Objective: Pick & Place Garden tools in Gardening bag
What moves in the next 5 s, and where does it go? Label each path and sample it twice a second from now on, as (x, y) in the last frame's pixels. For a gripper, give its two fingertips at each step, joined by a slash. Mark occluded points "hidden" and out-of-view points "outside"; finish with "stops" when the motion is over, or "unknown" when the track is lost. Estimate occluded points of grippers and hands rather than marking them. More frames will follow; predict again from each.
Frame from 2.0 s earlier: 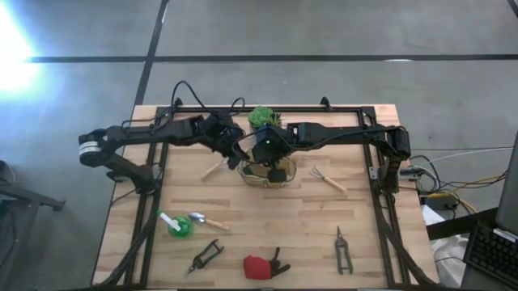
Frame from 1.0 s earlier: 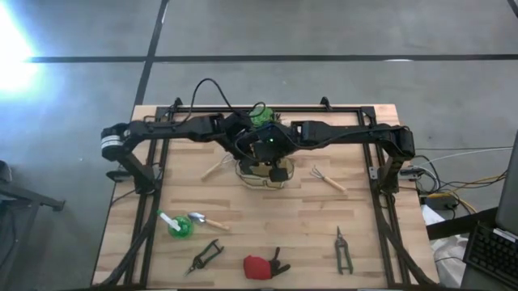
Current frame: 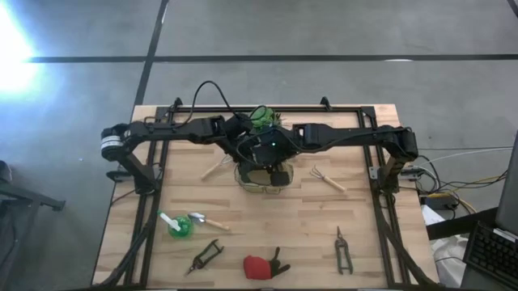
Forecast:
robot's left gripper: (258, 169)/(258, 169) (258, 174)/(258, 174) (260, 177)/(260, 177) (260, 187)/(260, 187) (255, 196)/(255, 196) (259, 184)/(259, 184) (256, 169)/(256, 169) (238, 162)/(238, 162) (215, 152)/(215, 152) (205, 156)/(205, 157) (207, 162)/(207, 163)
robot's right gripper: (260, 169)/(258, 161) (271, 170)/(268, 161) (294, 159)/(294, 153) (301, 161)/(301, 155) (301, 161)/(302, 156) (301, 161)/(301, 155) (301, 162)/(302, 156) (304, 166)/(304, 161) (303, 165)/(304, 161) (304, 165)/(304, 162) (298, 177)/(298, 174)

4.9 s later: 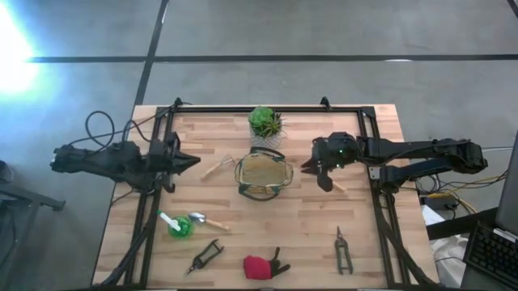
robot's left gripper: (206, 162)/(206, 162) (210, 164)/(210, 164) (213, 163)/(213, 164) (214, 164)/(214, 164) (214, 164)/(214, 164) stops
robot's right gripper: (301, 172)/(301, 168) (290, 206)/(289, 203) (286, 237)/(284, 234) (291, 257)/(288, 254) (293, 255)/(288, 253) (287, 232)/(284, 228) (283, 235)/(279, 231) (285, 241)/(279, 237) (283, 250)/(277, 248) (285, 256)/(279, 254) (285, 257)/(279, 255)

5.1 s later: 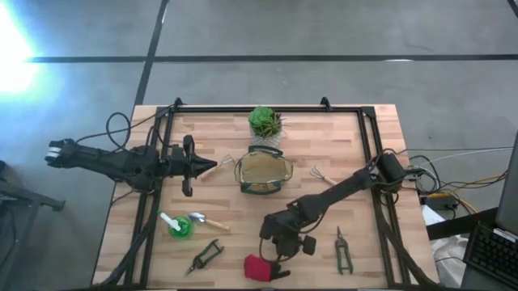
red and black glove: (265, 268) (265, 268) (267, 265) (270, 257) (281, 231) (292, 206) (298, 189) (290, 175) (281, 162) (279, 162) (277, 164)
robot's right gripper: (284, 257)/(278, 255) (283, 258)/(279, 257) (280, 256)/(280, 256) (284, 240)/(284, 240) (290, 218)/(290, 218) (302, 201)/(302, 201) (307, 178)/(307, 178) (298, 161)/(298, 161) (287, 151)/(287, 151) (282, 149)/(282, 149) (279, 153)/(279, 153)

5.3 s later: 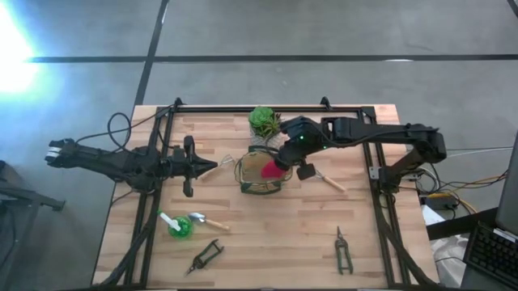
robot's right gripper: (280, 156)/(280, 156) (280, 164)/(280, 164) (279, 165)/(279, 165) (279, 167)/(279, 167) (280, 169)/(280, 169) (282, 166)/(282, 166) (282, 168)/(281, 163) (284, 169)/(282, 163) (290, 170)/(288, 164) (307, 172)/(307, 172) (326, 170)/(326, 170)

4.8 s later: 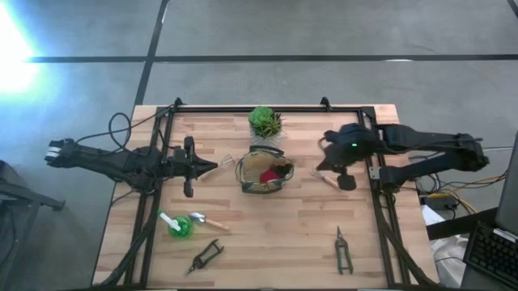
robot's left gripper: (218, 165)/(218, 165) (218, 165)/(218, 165) (221, 167)/(221, 167) (220, 167)/(220, 167) (201, 173)/(201, 173) (192, 202)/(192, 203) (191, 215)/(191, 215) (165, 214)/(165, 215) (162, 216)/(162, 216) (179, 222)/(179, 222) (198, 212)/(198, 216)
robot's right gripper: (318, 170)/(318, 170) (337, 170)/(337, 170) (352, 166)/(352, 166) stops

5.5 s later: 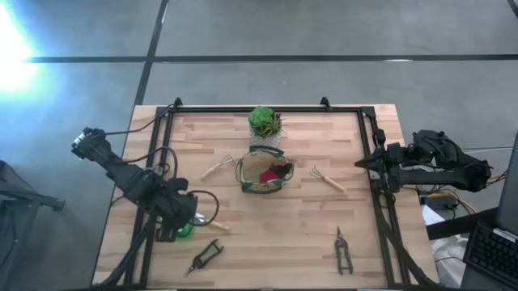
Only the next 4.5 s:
robot's left gripper: (184, 213)/(182, 223) (176, 216)/(174, 222) (171, 215)/(170, 221) (165, 218)/(165, 224) (163, 211)/(164, 217) (151, 207)/(151, 216) (160, 212)/(159, 219) (166, 212)/(164, 218) stops

